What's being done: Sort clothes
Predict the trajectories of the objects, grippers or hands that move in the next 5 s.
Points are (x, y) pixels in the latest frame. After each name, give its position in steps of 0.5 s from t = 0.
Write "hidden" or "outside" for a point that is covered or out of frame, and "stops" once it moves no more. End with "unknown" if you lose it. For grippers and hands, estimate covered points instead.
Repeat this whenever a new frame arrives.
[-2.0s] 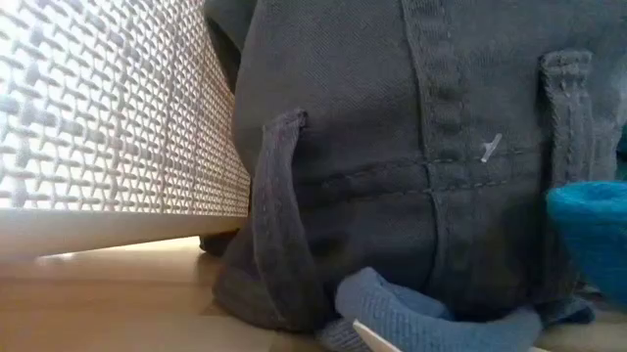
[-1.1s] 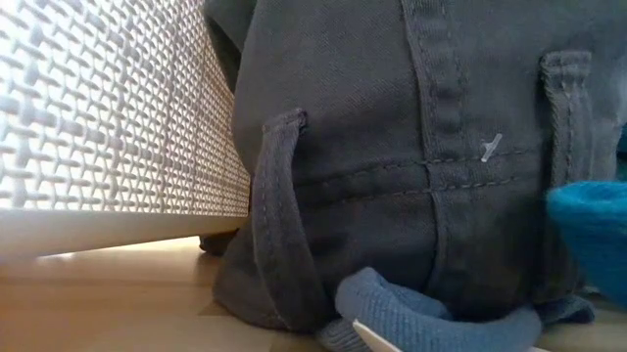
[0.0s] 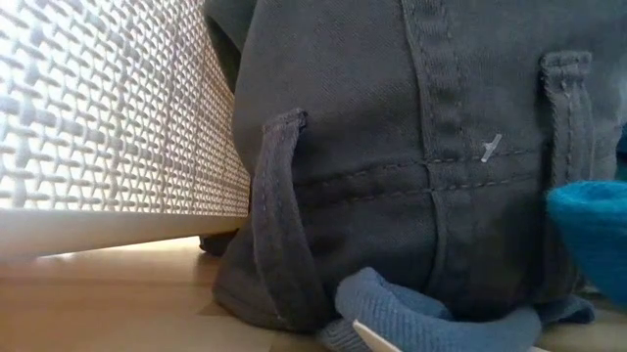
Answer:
dark grey trousers: (411, 147) (411, 147) (411, 147) (411, 147) (411, 147) (411, 147) (411, 147) (411, 147) (405, 146) (396, 142) (396, 143)

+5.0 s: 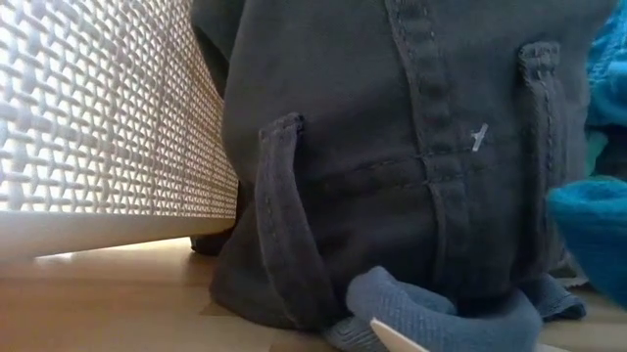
dark grey trousers: (396, 143) (404, 144) (406, 144) stops
blue-grey socks with tag: (442, 317) (457, 317) stops

